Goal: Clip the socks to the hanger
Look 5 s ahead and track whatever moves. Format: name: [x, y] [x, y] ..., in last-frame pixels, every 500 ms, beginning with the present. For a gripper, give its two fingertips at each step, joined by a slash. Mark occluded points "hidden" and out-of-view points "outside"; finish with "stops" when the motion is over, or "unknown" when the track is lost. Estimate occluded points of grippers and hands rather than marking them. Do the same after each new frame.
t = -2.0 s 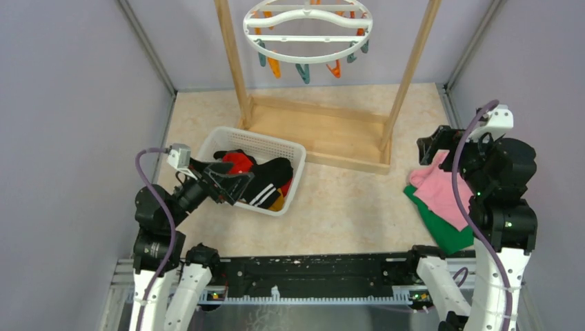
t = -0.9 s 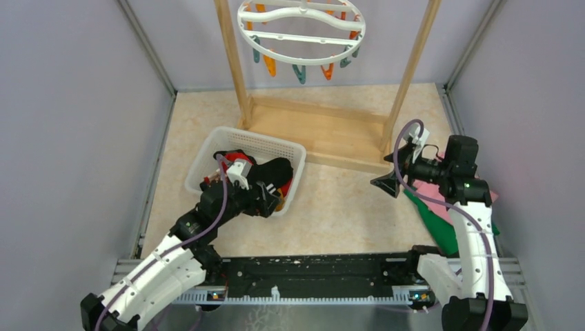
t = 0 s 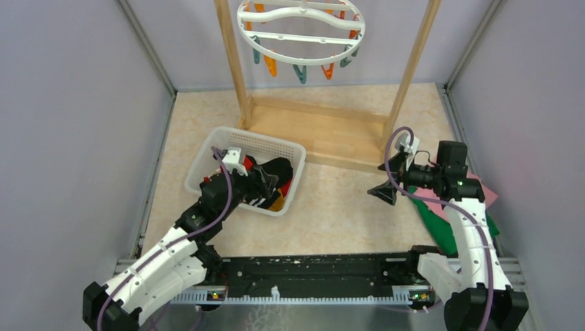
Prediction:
black sock with white stripes: [270, 181] [270, 181] [270, 181] [270, 181] [270, 181] [270, 181] [271, 180] [274, 168] [264, 150] [262, 154] [260, 158]
robot's left gripper: [256, 174]/[277, 177] [270, 168]/[282, 172] [271, 171]/[283, 176] [280, 176]/[280, 176] [271, 154]/[280, 158] [275, 178]/[281, 180] [277, 179]/[277, 179] [274, 157]/[274, 157] [259, 139]/[259, 139] [253, 153]/[263, 152] [239, 157]/[251, 151]
robot's right gripper: [367, 190]/[377, 168] [365, 174]/[375, 150] [364, 179]/[374, 157] [364, 178]/[375, 156] [364, 179]/[373, 157] [364, 180]/[373, 157] [364, 180]/[373, 158] [363, 181]/[372, 158] stops

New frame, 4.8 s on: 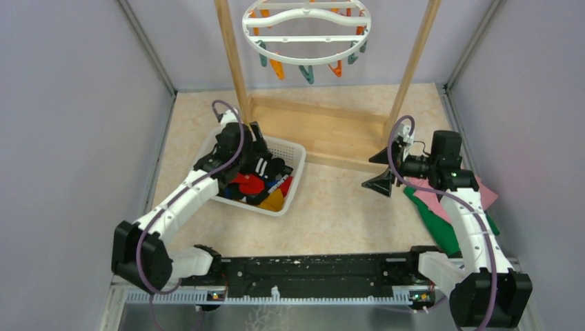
black sock with white stripes: [261, 156] [259, 159] [257, 161] [256, 164] [268, 160] [280, 156] [307, 175] [317, 173] [320, 175] [324, 178] [329, 186]
robot's left gripper: [243, 150]/[265, 144] [237, 174]/[248, 169] [239, 167]/[248, 161] [245, 159]/[245, 159] [258, 148]/[258, 148] [275, 147]/[275, 147] [300, 161]/[300, 161] [310, 161]/[310, 161] [284, 164]/[293, 187] [297, 179]/[305, 206] [308, 167]/[316, 190]
robot's right gripper: [361, 183]/[368, 160] [361, 183]/[368, 160] [361, 183]/[368, 160] [362, 183]/[369, 160] [361, 184]/[367, 161] [349, 195]/[347, 169] [330, 179]/[327, 157] [329, 179]/[328, 177] [328, 179]/[328, 179] [329, 173]/[329, 173] [328, 172]/[328, 172]

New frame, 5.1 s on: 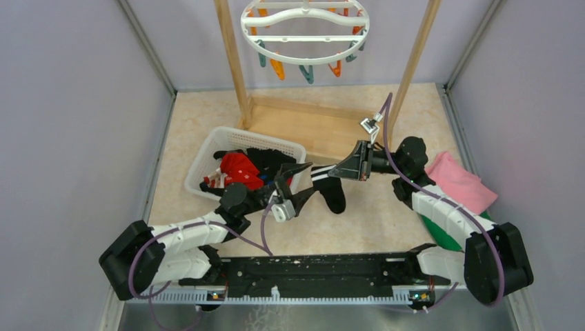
black sock with white stripes: [330, 188] [323, 190] [316, 199] [321, 200] [327, 201] [334, 202] [337, 209] [339, 210] [341, 212] [341, 215] [340, 219]
robot's left gripper: [313, 165]/[321, 186] [321, 176]/[321, 176] [314, 190]/[314, 190] [322, 189]/[322, 189] [327, 185]/[327, 185] [319, 194]/[324, 202] [293, 202]/[299, 230] [301, 201]/[307, 229] [304, 203]/[305, 236] [303, 208]/[301, 242] [310, 204]/[309, 233]
robot's right gripper: [328, 172]/[328, 171] [328, 173]/[328, 172] [343, 193]/[342, 169] [342, 202]/[339, 175] [334, 190]/[333, 179] [331, 190]/[331, 190] [340, 201]/[340, 200] [342, 201]/[342, 200] [344, 202]/[344, 201] [343, 208]/[342, 207] [343, 208]/[342, 207]

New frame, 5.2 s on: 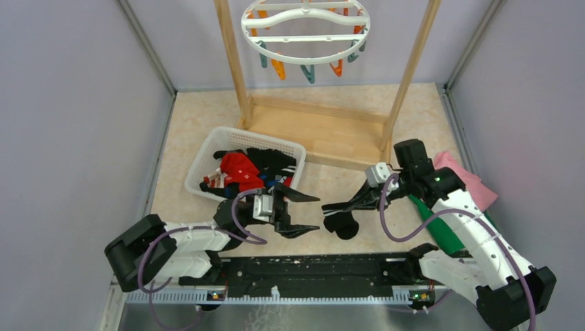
black sock with white stripes: [340, 220] [339, 220] [339, 220] [339, 219] [338, 218] [331, 206] [322, 196] [315, 191] [310, 187] stops
robot's left gripper: [320, 200]/[320, 227] [329, 202]/[331, 221] [329, 197]/[331, 212] [329, 197]/[331, 210] [331, 203]/[331, 203] [320, 192]/[320, 192] [316, 178]/[316, 178] [308, 173]/[308, 173] stops
robot's right gripper: [342, 209]/[342, 208] [341, 207]/[341, 206] [340, 205]/[340, 204] [340, 205]/[340, 204] [340, 205]/[339, 204] [344, 209]/[337, 182] [345, 152]/[352, 127] [345, 116]/[360, 100] [339, 94]/[355, 81] [331, 84]/[343, 74] [331, 70]/[343, 61]

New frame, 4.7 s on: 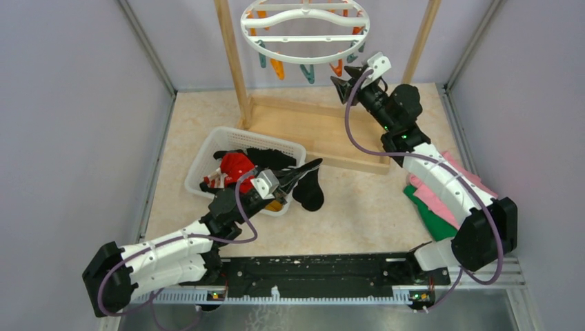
black sock with white stripes: [308, 187] [307, 186] [307, 186] [308, 186] [312, 173] [317, 157] [326, 144] [333, 133] [332, 133] stops
round white clip hanger: [305, 33] [305, 33] [305, 33] [307, 32] [306, 33] [306, 34] [310, 34] [314, 35] stops
robot's left gripper: [306, 169]/[306, 169] [306, 169]/[306, 169] [305, 169]/[305, 169] [304, 170]/[304, 170] [306, 166]/[306, 166] [314, 133]/[314, 133] [326, 120]/[326, 120] [330, 108]/[330, 108] [330, 103]/[330, 103] [330, 99]/[330, 99] [332, 97]/[332, 97]
robot's right gripper: [331, 76]/[343, 67] [330, 69]/[342, 61] [326, 66]/[339, 57] [326, 60]/[337, 52] [328, 58]/[334, 55] [326, 65]/[331, 62] [324, 68]/[329, 65] stops

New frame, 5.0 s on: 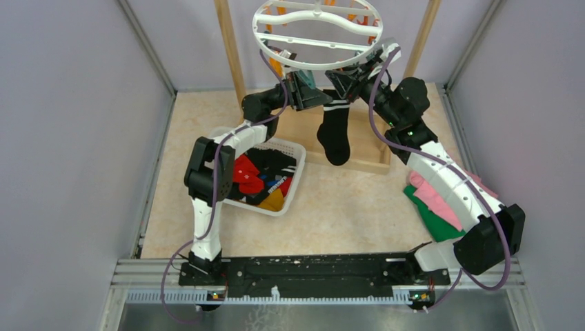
black sock with white stripes: [335, 129] [334, 128] [333, 128] [333, 128] [333, 128] [332, 127] [332, 126] [333, 133] [333, 144] [341, 149] [344, 140]
robot's left gripper: [332, 98]/[332, 98] [333, 94]/[333, 94] [333, 98]/[333, 98] [334, 99]/[334, 99] [335, 97]/[335, 97] [334, 96]/[334, 96] [334, 97]/[334, 97] [336, 107]/[336, 107] [333, 133]/[333, 133] [340, 136]/[340, 136] [331, 113]/[331, 113]

